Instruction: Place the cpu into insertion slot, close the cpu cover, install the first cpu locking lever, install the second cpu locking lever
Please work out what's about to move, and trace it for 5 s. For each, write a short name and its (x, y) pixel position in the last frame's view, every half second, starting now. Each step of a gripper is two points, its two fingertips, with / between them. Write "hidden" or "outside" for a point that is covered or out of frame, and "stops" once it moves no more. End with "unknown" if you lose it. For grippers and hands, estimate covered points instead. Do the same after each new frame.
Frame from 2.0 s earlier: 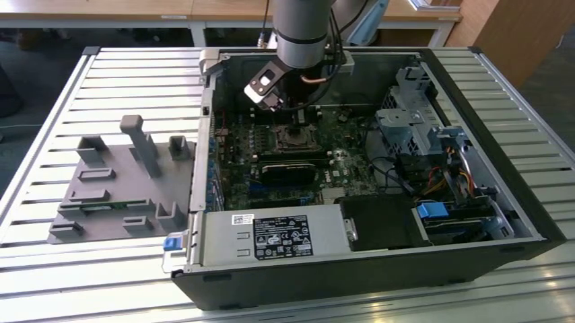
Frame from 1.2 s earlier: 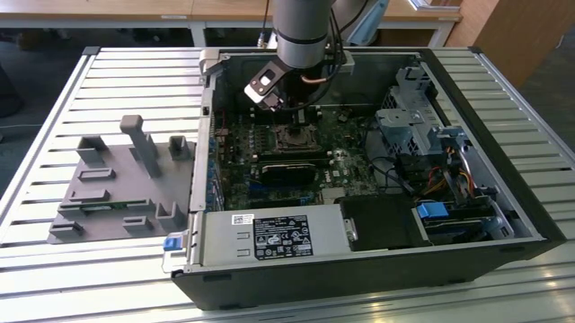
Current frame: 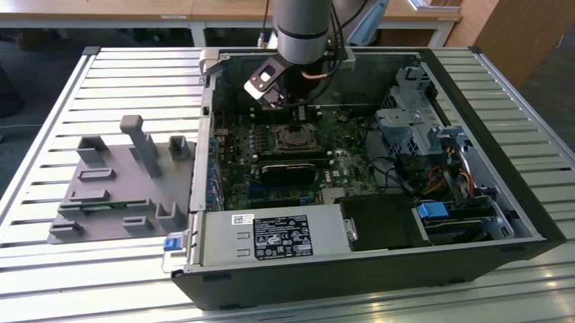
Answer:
gripper: (294, 135)/(294, 135) (294, 133)/(294, 133) (294, 131)/(294, 131) (294, 129)/(294, 129) (294, 129)/(294, 128) (295, 128)/(295, 127) (295, 127)/(295, 126) (295, 125)/(295, 125) (295, 123)/(295, 122) (296, 120)/(295, 119) (296, 118)/(296, 118)

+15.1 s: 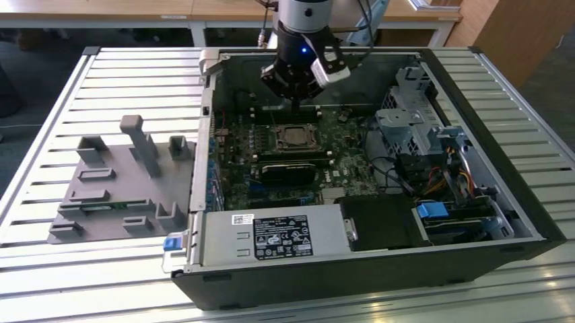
gripper: (293, 117)/(293, 117) (293, 117)/(293, 117) (293, 117)/(292, 117) (290, 117)/(289, 117) (286, 117)/(286, 117) (286, 117)/(285, 117) (285, 117)/(284, 117) (284, 117)/(283, 118) (282, 118)/(282, 118) (280, 118)/(280, 118) (278, 118)/(277, 118)

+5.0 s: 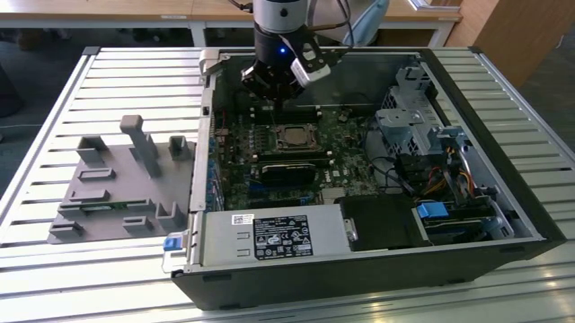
gripper: (278, 118)/(277, 118) (277, 118)/(277, 118) (276, 118)/(275, 118) (271, 118)/(270, 118) (268, 118)/(267, 118) (266, 117)/(266, 117) (265, 117)/(264, 117) stops

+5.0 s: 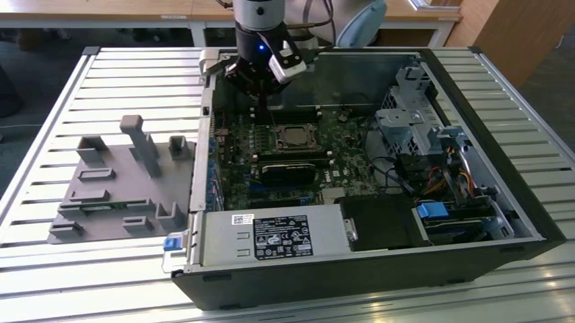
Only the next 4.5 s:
metal cpu locking lever: (272, 115) (273, 115) (275, 114) (283, 116) (290, 118) stops
gripper: (262, 113)/(262, 113) (263, 113)/(262, 113) (268, 113)/(267, 113) (274, 113)/(273, 113) (279, 113)/(278, 113) (283, 113)/(282, 113) (282, 111)/(282, 111) (282, 113)/(282, 113) (284, 115)/(284, 115) (287, 116)/(286, 116)

